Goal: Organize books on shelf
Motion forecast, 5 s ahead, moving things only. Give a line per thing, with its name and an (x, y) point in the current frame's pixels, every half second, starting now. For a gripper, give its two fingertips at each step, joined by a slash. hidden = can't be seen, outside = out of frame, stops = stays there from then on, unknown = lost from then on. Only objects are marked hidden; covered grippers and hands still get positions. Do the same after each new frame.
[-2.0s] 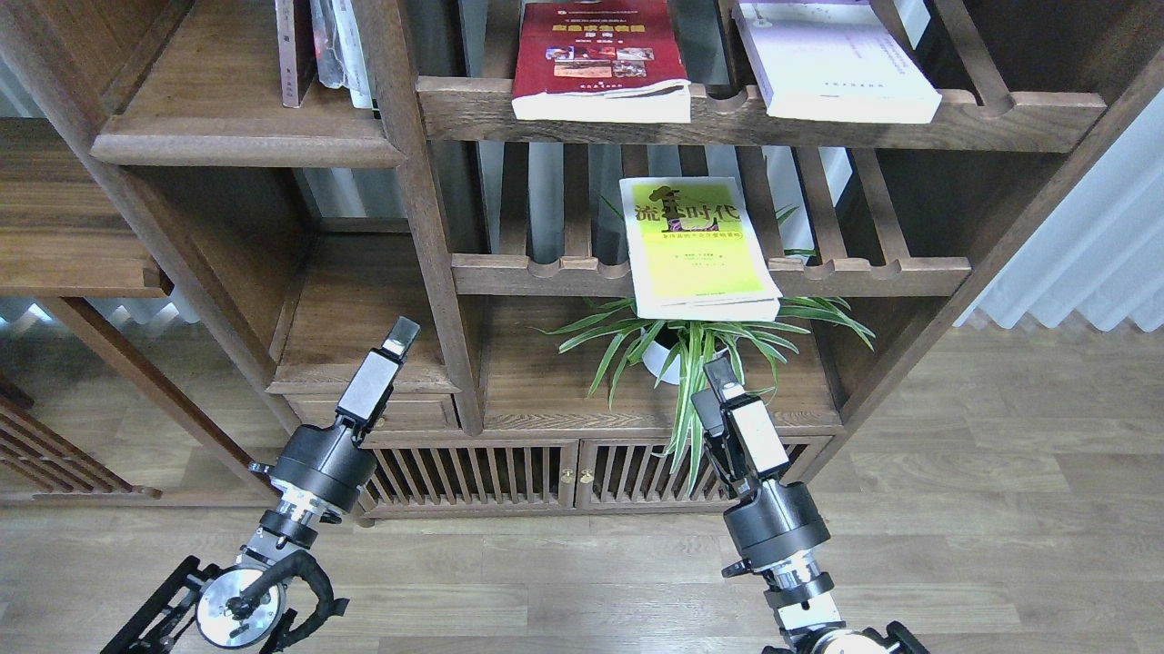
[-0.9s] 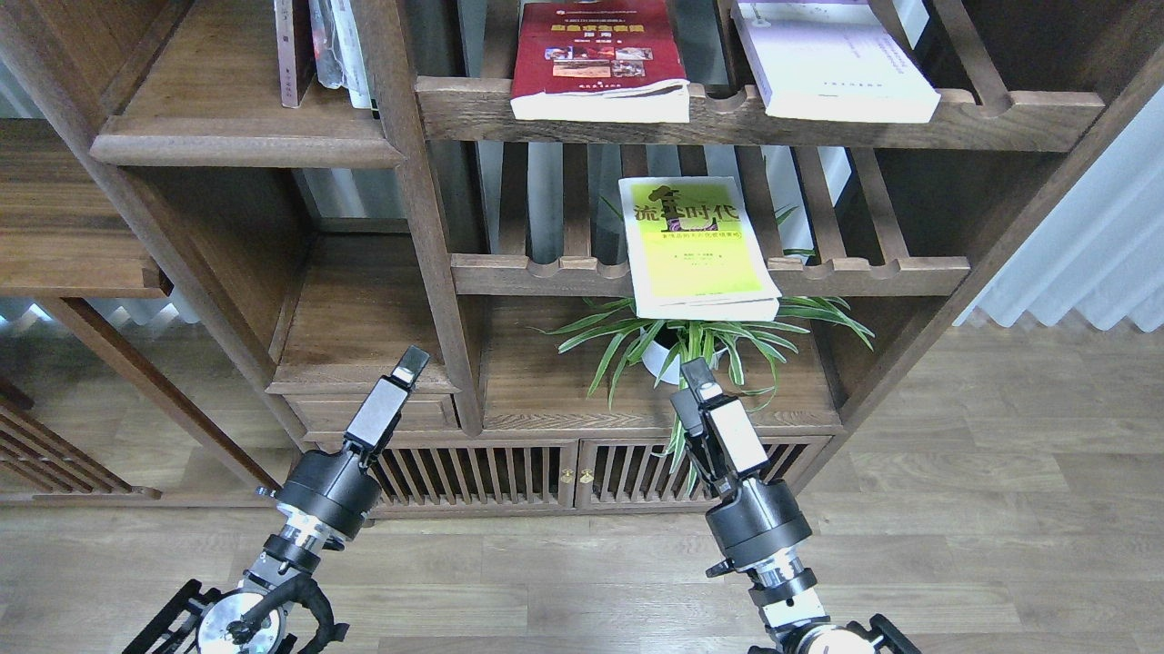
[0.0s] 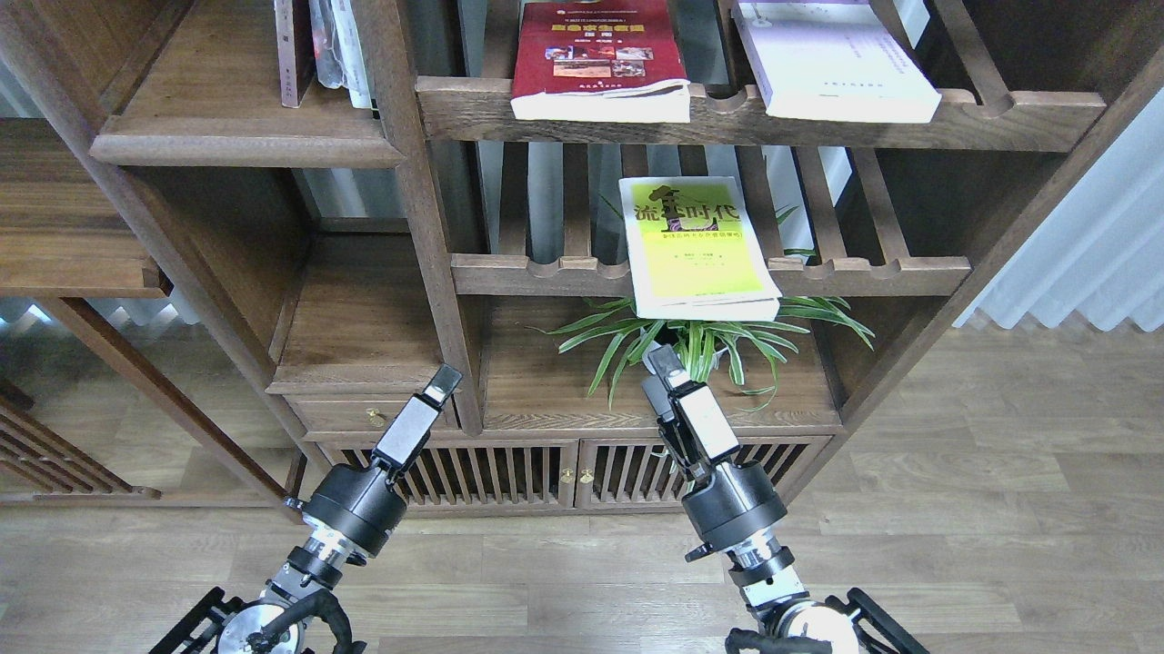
robot's left gripper: (417, 357)/(488, 407) (435, 351)/(505, 404) (446, 345)/(514, 401) (414, 348)/(488, 399) stops
robot's right gripper: (695, 340)/(616, 378) (665, 359)/(589, 402) (666, 325)/(584, 369) (782, 240)/(690, 262) (826, 172)/(731, 187) (835, 129)/(739, 143) (879, 121)/(783, 133) (901, 94)/(803, 107) (903, 83)/(813, 97) (901, 80)/(811, 95) (876, 69)/(848, 74)

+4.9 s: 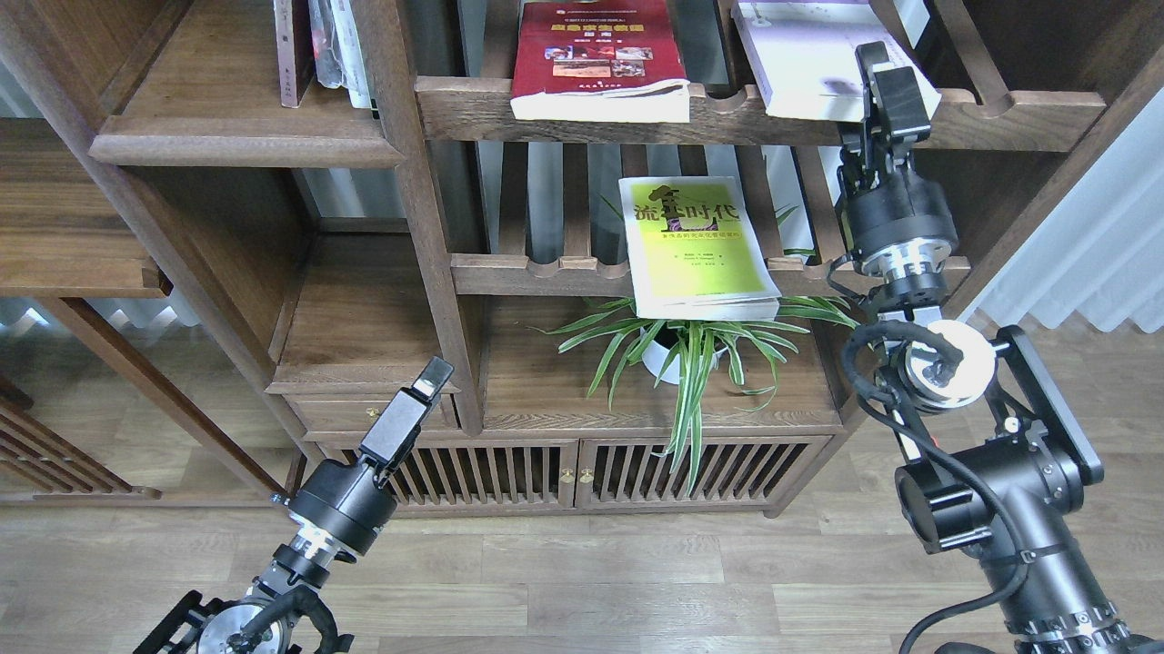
pale lavender book: (833, 56) (807, 40) (864, 21) (971, 91) (1008, 230) (979, 394) (879, 504) (811, 556) (738, 496) (646, 437) (551, 387)
robot's left gripper: (410, 349)/(483, 400) (409, 348)/(482, 399) (409, 348)/(482, 399) (409, 352)/(482, 403) (413, 353)/(485, 405) (418, 358)/(489, 410) (430, 382)/(501, 435) (438, 417)/(510, 468) (361, 411)/(434, 459) (312, 419)/(386, 464) (320, 387)/(397, 418)
robot's right gripper: (887, 68)/(836, 77) (834, 70)/(830, 72) (914, 62)/(911, 63) (1004, 144)/(1000, 144) (1038, 297)/(1035, 297) (1017, 475)/(1014, 475) (908, 554)/(905, 554) (851, 601)/(848, 602) (770, 519)/(768, 520) (687, 465)/(685, 467) (600, 426)/(598, 427)

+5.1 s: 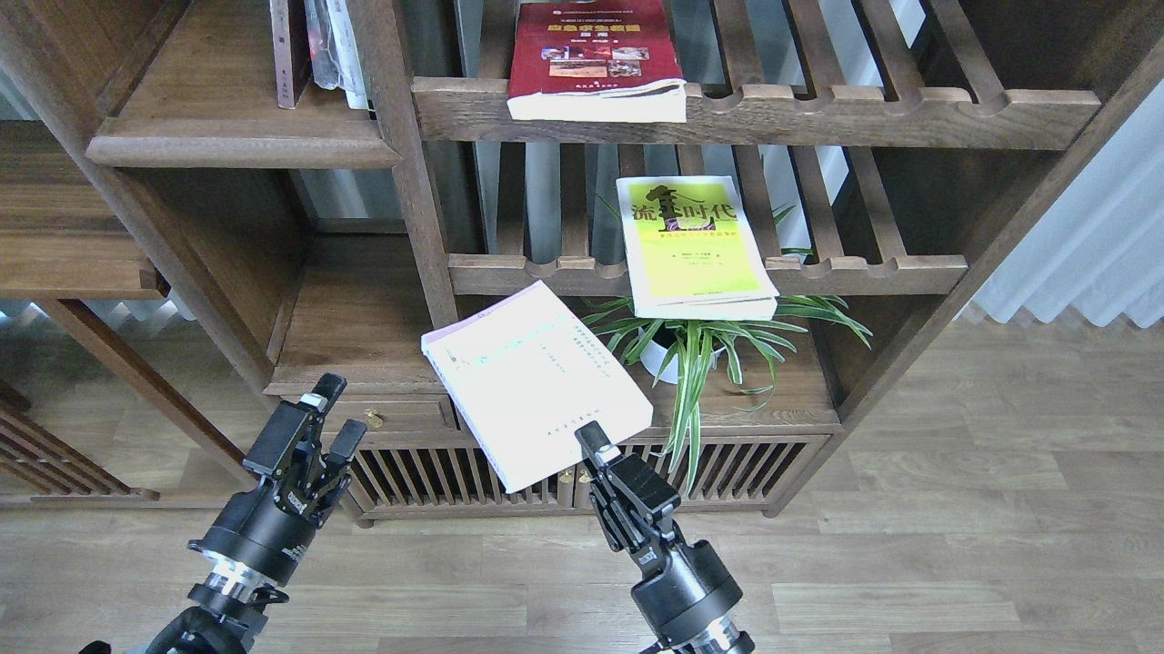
pale lavender book: (535, 385) (522, 390) (505, 405) (489, 416) (486, 422) (484, 423) (475, 423) (463, 421) (439, 406) (414, 415) (392, 420)
robot's left gripper: (323, 380)/(400, 411) (366, 369)/(443, 403) (371, 371)/(446, 410) (430, 374)/(490, 432) (434, 380)/(488, 431) (445, 384)/(475, 411) (473, 394)/(479, 399) (453, 401)/(458, 406) (441, 391)/(445, 395) (408, 410)/(411, 415) (389, 395)/(392, 400)
robot's right gripper: (585, 425)/(582, 427) (572, 430)/(570, 432) (549, 447)/(546, 449) (544, 450)/(540, 452) (542, 455)/(539, 457) (540, 457)/(537, 460) (532, 467)/(528, 469) (544, 457)/(535, 464) (609, 439)/(535, 494) (656, 431)/(584, 477) (676, 420)/(603, 461)

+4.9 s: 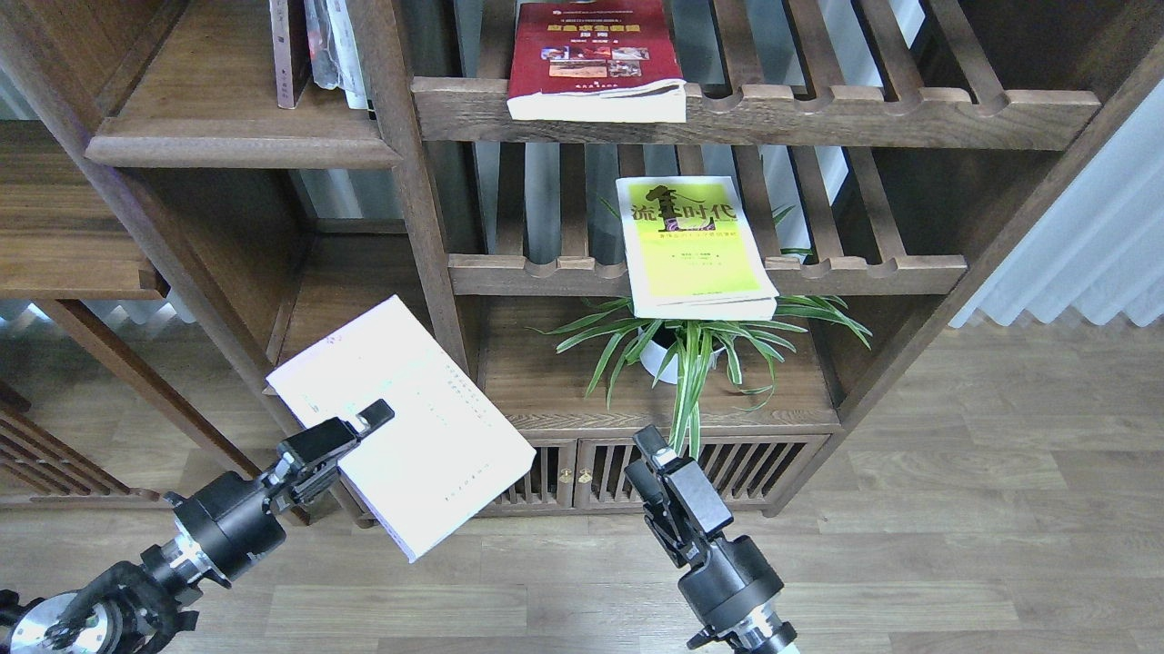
pale lavender book: (400, 427) (349, 387) (354, 392) (360, 388) (383, 390) (335, 361) (326, 287) (264, 325) (186, 382) (105, 328) (59, 244)
robot's left gripper: (401, 409)/(405, 414) (361, 375)/(365, 380) (373, 376)/(377, 381) (348, 350)/(351, 355) (392, 375)/(395, 378) (319, 360)/(324, 364) (331, 263)/(336, 266) (263, 322)/(267, 325) (200, 384)/(205, 387) (87, 317)/(94, 321) (40, 251)/(47, 255)
robot's right gripper: (674, 423)/(601, 466) (717, 414)/(641, 445) (739, 409)/(662, 436) (737, 409)/(661, 437) (758, 408)/(683, 433) (757, 401)/(680, 426) (768, 397)/(691, 421) stops

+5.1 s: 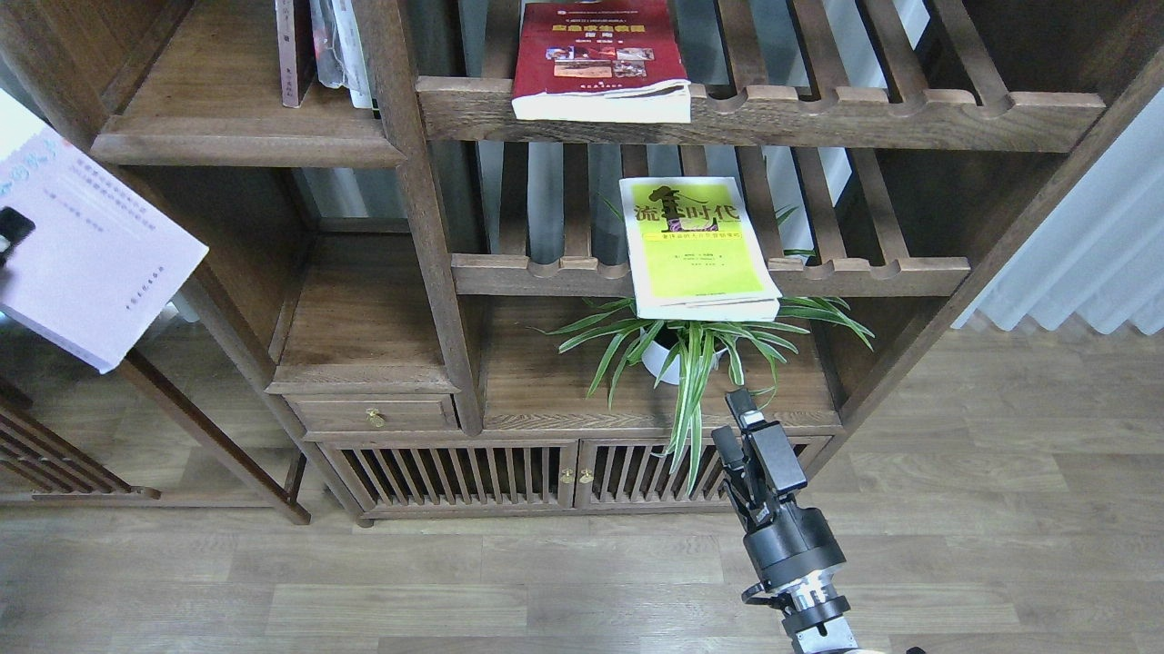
pale lavender book: (51, 225) (73, 142) (65, 63) (70, 8) (113, 9) (181, 8) (199, 6) (221, 6) (240, 8) (251, 14) (253, 13)
robot's left gripper: (27, 218)/(34, 222) (50, 115)/(57, 122) (48, 21)/(55, 30) outside outside outside outside outside outside outside outside
robot's right gripper: (768, 397)/(691, 420) (768, 396)/(691, 420) (767, 396)/(690, 420) (765, 393)/(688, 417) (762, 387)/(685, 411) (761, 382)/(684, 407) (761, 379)/(684, 403) (762, 372)/(683, 397) (756, 370)/(678, 395) (748, 366)/(669, 391) (747, 361)/(667, 385)

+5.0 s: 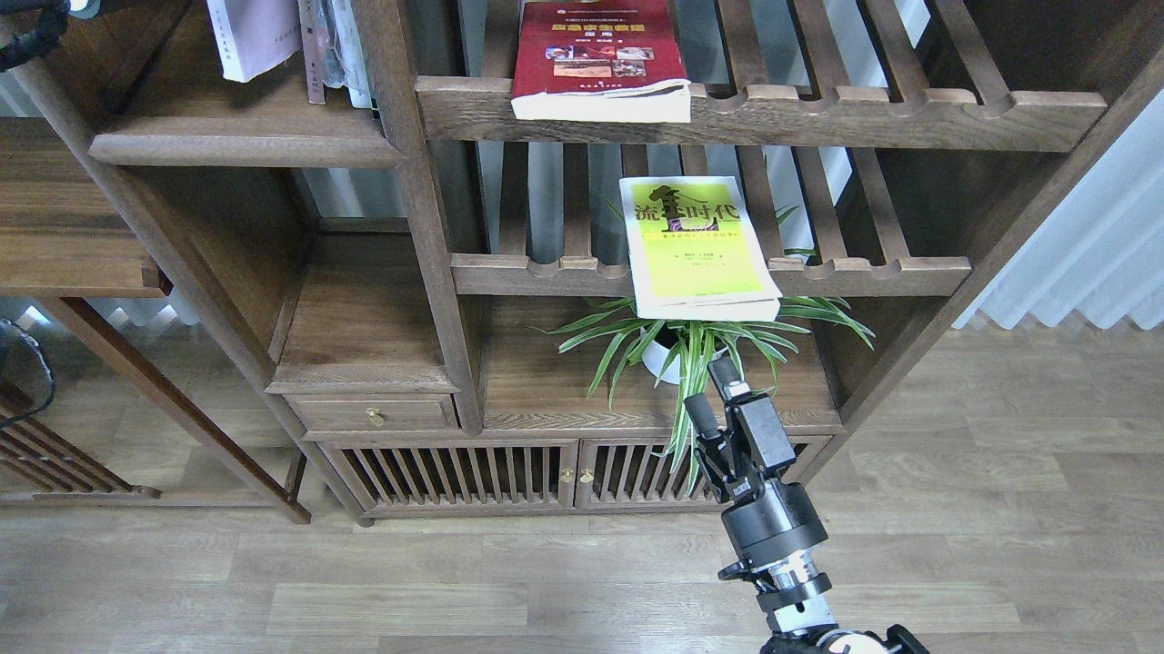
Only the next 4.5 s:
pale lavender book: (253, 13) (258, 15) (263, 19) (288, 38) (296, 46) stops
robot's left gripper: outside outside outside outside outside/(261, 2) outside/(225, 30) (331, 33)/(376, 107) (415, 161)/(486, 242) (410, 291)/(478, 355) (346, 387)/(417, 437)
robot's right gripper: (747, 361)/(667, 385) (740, 360)/(659, 384) (737, 363)/(656, 387) (733, 364)/(652, 388) (734, 362)/(653, 386) (734, 359)/(652, 383) (736, 357)/(655, 380) (741, 356)/(660, 378) (739, 362)/(658, 384) (715, 362)/(641, 389)

